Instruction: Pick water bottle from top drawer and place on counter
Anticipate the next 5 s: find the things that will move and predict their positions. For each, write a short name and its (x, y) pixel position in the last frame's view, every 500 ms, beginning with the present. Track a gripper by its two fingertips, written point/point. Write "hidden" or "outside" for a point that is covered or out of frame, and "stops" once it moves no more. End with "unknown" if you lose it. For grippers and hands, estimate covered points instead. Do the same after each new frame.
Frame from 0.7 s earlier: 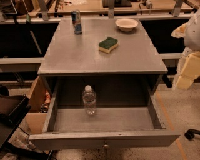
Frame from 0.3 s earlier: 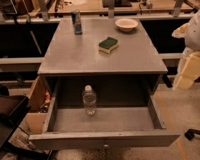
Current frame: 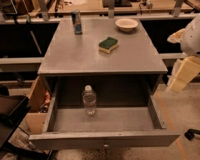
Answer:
robot gripper with yellow fingers: (168, 40)/(169, 92) (158, 63)/(155, 111) (153, 68)/(142, 114) (148, 68)/(133, 112) (141, 70)/(127, 113) (129, 75)/(117, 116) (116, 82)/(106, 120) (109, 83)/(98, 118) (105, 82)/(93, 116) (101, 82)/(88, 113) (93, 82)/(83, 108)

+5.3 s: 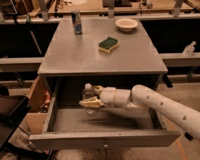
clear plastic water bottle: (89, 99) (89, 99) (88, 99) (88, 86) (89, 66) (87, 43) (81, 22) (75, 24) (74, 32) (72, 35) (72, 35)
robot gripper with yellow fingers: (87, 87)/(80, 103) (84, 90)/(80, 100) (83, 90)/(80, 100) (83, 76)/(79, 86) (82, 55)/(79, 65) (80, 32)/(77, 42) (75, 12)/(71, 22) (69, 15)/(66, 23) (69, 22)/(65, 30) (67, 26)/(64, 34) (67, 27)/(63, 34)

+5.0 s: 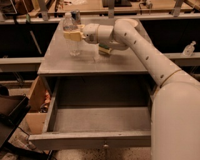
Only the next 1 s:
robot gripper with yellow fingers: (67, 27)/(63, 34) (69, 26)/(63, 36) (72, 24)/(62, 40)

